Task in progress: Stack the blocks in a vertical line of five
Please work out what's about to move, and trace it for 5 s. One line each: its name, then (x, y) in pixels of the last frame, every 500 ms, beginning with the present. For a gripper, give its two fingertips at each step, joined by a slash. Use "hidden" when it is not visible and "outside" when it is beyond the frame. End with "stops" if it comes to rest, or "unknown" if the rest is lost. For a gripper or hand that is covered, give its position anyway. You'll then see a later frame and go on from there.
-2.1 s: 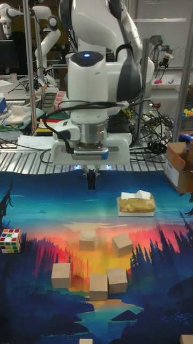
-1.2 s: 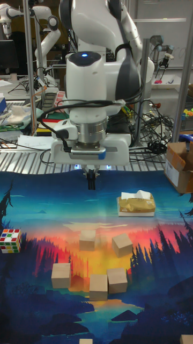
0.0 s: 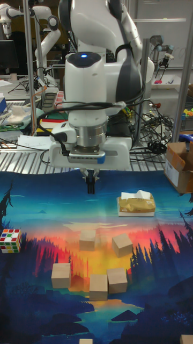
robot gripper with black fingers: (89, 193)/(93, 193) (88, 201)/(92, 201) (86, 210)/(90, 210) (84, 216)/(88, 217) (81, 222)/(86, 222) (79, 228)/(83, 228) (78, 229)/(83, 229) (79, 229)/(83, 229) (79, 228)/(83, 229) (75, 231)/(84, 231) (71, 233)/(85, 234)

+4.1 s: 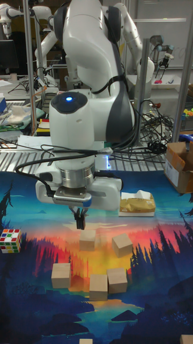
robot gripper with black fingers: (79, 228)/(83, 229) (75, 231)/(84, 232) (70, 234)/(85, 235) (66, 237)/(87, 238) (62, 240)/(88, 241) (58, 243)/(90, 244) (54, 249)/(89, 251) (50, 262)/(85, 262) (48, 268)/(83, 267) (47, 269)/(81, 267) (45, 270)/(79, 268)

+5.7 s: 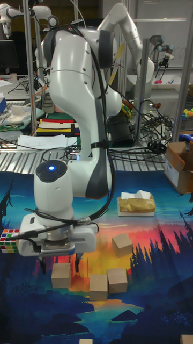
light wooden cube: (61, 275) (61, 275) (61, 275) (61, 275) (61, 275) (61, 275) (61, 274) (62, 265) (66, 258) (79, 244) (84, 239)
robot gripper with black fingers: (44, 273)/(77, 271) (45, 274)/(76, 272) (47, 274)/(75, 272) (48, 274)/(74, 273) (49, 275)/(73, 273) (50, 275)/(72, 273) (51, 273)/(72, 272) (52, 264)/(73, 264) (57, 256)/(78, 257) (70, 243)/(90, 244) (75, 237)/(95, 238)

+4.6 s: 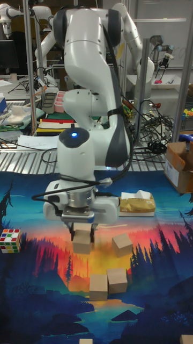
light wooden cube: (82, 242) (85, 238) (88, 234) (90, 230) (90, 230) (90, 229) (89, 229) (87, 228) (86, 227) stops
robot gripper with black fingers: (72, 240)/(93, 242) (75, 236)/(95, 237) (78, 233)/(98, 233) (81, 229)/(101, 229) (81, 228)/(100, 229) (81, 228)/(100, 229) (80, 227)/(99, 228) (78, 226)/(97, 227) (76, 226)/(95, 227) stops

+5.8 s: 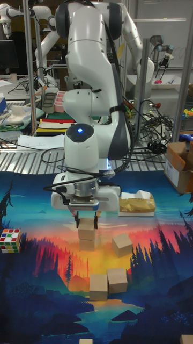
robot gripper with black fingers: (78, 228)/(96, 229) (78, 228)/(96, 229) (78, 228)/(96, 229) (78, 229)/(96, 229) (76, 228)/(99, 229) (75, 227)/(101, 229) (74, 227)/(102, 229) (73, 227)/(102, 231) (73, 227)/(101, 236) (74, 227)/(100, 239) (76, 226)/(99, 243)

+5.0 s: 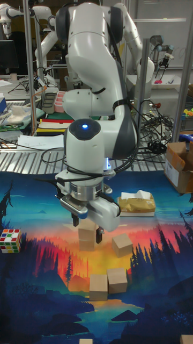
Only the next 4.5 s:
robot gripper with black fingers: (76, 226)/(99, 243) (81, 226)/(99, 246) (87, 231)/(100, 253) (90, 235)/(101, 259) (91, 239)/(102, 264) (91, 243)/(102, 269) (92, 246)/(102, 272) (92, 247)/(102, 273) stops

